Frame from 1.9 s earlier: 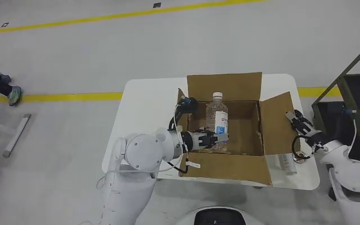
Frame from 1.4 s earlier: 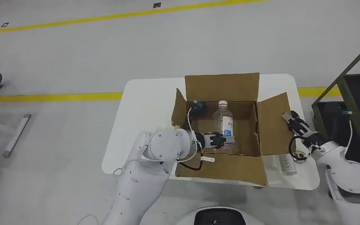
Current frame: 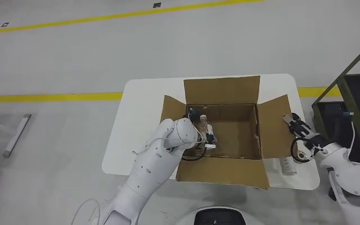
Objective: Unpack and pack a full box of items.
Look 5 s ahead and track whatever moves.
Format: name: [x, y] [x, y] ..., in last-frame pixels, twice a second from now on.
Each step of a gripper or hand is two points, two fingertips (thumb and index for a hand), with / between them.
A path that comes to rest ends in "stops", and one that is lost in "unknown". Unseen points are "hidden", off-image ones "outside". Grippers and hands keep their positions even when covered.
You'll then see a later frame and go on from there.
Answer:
clear plastic water bottle: [206, 132] [212, 139] [214, 142] stops
small white spray bottle: [287, 161] [287, 161] [287, 161] [287, 161] [287, 161] [287, 161] [282, 161] [281, 157] [299, 140] [317, 124] [317, 115]
robot's left gripper: [200, 145]/[217, 141] [196, 142]/[225, 134] [196, 124]/[229, 118] [185, 117]/[219, 113] [185, 117]/[219, 113] [185, 117]/[219, 113] [185, 117]/[219, 113] [185, 117]/[219, 113] [185, 117]/[219, 113] [185, 117]/[219, 113] [171, 108]/[207, 104]
robot's right gripper: [283, 115]/[283, 115] [281, 113]/[285, 116] [301, 125]/[336, 120] [301, 158]/[334, 146] [284, 160]/[320, 149] [272, 159]/[295, 154] [267, 163]/[296, 157] [260, 165]/[286, 156] [265, 162]/[275, 158] [281, 141]/[291, 140] [318, 100]/[328, 100]

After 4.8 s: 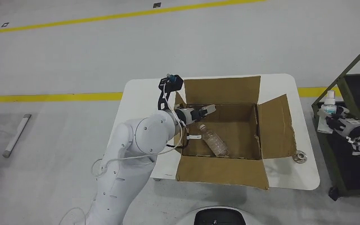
clear plastic water bottle: [215, 142] [215, 142] [215, 142] [215, 142] [215, 142] [215, 142] [208, 143] [201, 144] [202, 145] [206, 144] [207, 143]
small white spray bottle: [327, 114] [302, 118] [276, 122] [256, 126] [243, 129] [231, 132] [219, 134] [212, 136] [213, 135] [216, 135] [217, 135]
robot's left gripper: [182, 111]/[217, 108] [145, 106]/[180, 97] [142, 109]/[176, 99] stops
robot's right gripper: [318, 111]/[329, 111] [272, 110]/[281, 105] [256, 122]/[264, 117] [238, 132]/[246, 126] [219, 130]/[226, 125] [220, 132]/[228, 128] [214, 138]/[222, 135] [203, 138]/[214, 133] [203, 132]/[219, 123] [266, 95]/[275, 92] [327, 148]/[328, 148]

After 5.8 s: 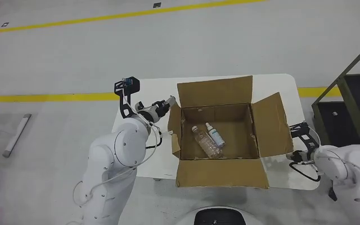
round metal flange: [299, 157] [299, 157] [299, 157] [299, 157] [299, 157] [299, 154] [298, 131] [268, 110] [231, 127] [227, 135] [227, 136]
robot's right gripper: [285, 157]/[314, 150] [283, 156]/[319, 148] [289, 158]/[321, 150] [291, 159]/[319, 153] [294, 158]/[311, 154] [296, 158]/[305, 156] [299, 125]/[303, 126] [269, 107]/[271, 107] [224, 132]/[227, 130] [220, 134]/[234, 129] [244, 92]/[266, 91]

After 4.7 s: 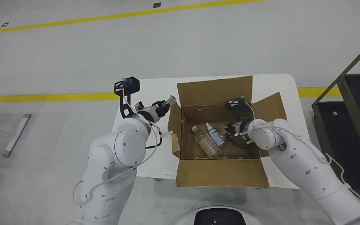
robot's left gripper: [142, 109]/[176, 99] [142, 109]/[176, 99] [142, 109]/[176, 99] [142, 109]/[176, 99] [142, 109]/[177, 103] [161, 118]/[164, 118] [164, 118]/[165, 118] [169, 120]/[169, 120] [185, 123]/[185, 123] [204, 130]/[204, 130] [204, 130]/[204, 130]
robot's right gripper: [217, 128]/[241, 121] [295, 75]/[310, 79] [286, 113]/[286, 113] [244, 130]/[244, 130] [250, 119]/[250, 119] [269, 113]/[269, 113] [272, 99]/[272, 99] [271, 100]/[271, 99] [271, 100]/[271, 99] [280, 86]/[280, 85] [258, 78]/[258, 78]

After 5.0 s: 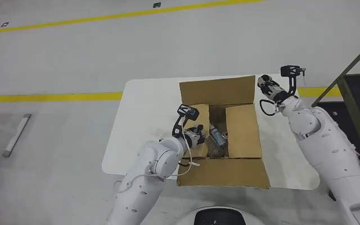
brown cardboard box: [220, 132] [220, 138] [220, 141] [220, 141] [220, 141] [220, 141] [220, 141] [220, 141] [220, 138] [219, 134] [219, 134]
robot's left gripper: [204, 130]/[204, 130] [200, 128]/[202, 128] [170, 117]/[201, 123] [166, 116]/[199, 122] [149, 127]/[182, 135] [152, 166]/[181, 184] [154, 168]/[182, 187] [154, 167]/[181, 187] [170, 146]/[198, 164] [165, 135]/[195, 144] [160, 133]/[190, 141]
robot's right gripper: [258, 78]/[258, 78] [245, 82]/[245, 82] [246, 96]/[246, 96] [242, 114]/[242, 114] [241, 114]/[241, 113] [241, 112]/[241, 112] [241, 113]/[241, 113] [239, 114]/[240, 113] [241, 111]/[241, 110] [245, 95]/[245, 95] [221, 117]/[221, 117]

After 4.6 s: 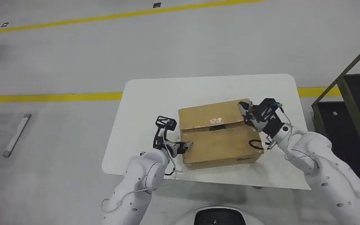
white headset: hidden hidden hidden [45, 13] [45, 15] [116, 9] hidden hidden [284, 1] hidden hidden
human hand: outside outside outside [26, 3]/[22, 3] [42, 8]/[38, 9] outside outside outside outside outside outside
robot's left gripper: [163, 135]/[194, 144] [157, 132]/[189, 139] [151, 130]/[184, 139] [139, 139]/[171, 148] [146, 148]/[175, 159] [151, 142]/[177, 155] [153, 133]/[180, 143] [152, 124]/[181, 133] [145, 116]/[178, 121] [161, 104]/[195, 114] [190, 100]/[221, 117]
robot's right gripper: [237, 103]/[237, 103] [220, 117]/[220, 117] [221, 114]/[222, 114] [224, 115]/[224, 115] [224, 117]/[224, 117] [226, 118]/[226, 118] [225, 118]/[226, 117] [225, 117]/[225, 117] [224, 117]/[225, 116] [230, 109]/[230, 109] [269, 92]/[269, 92]

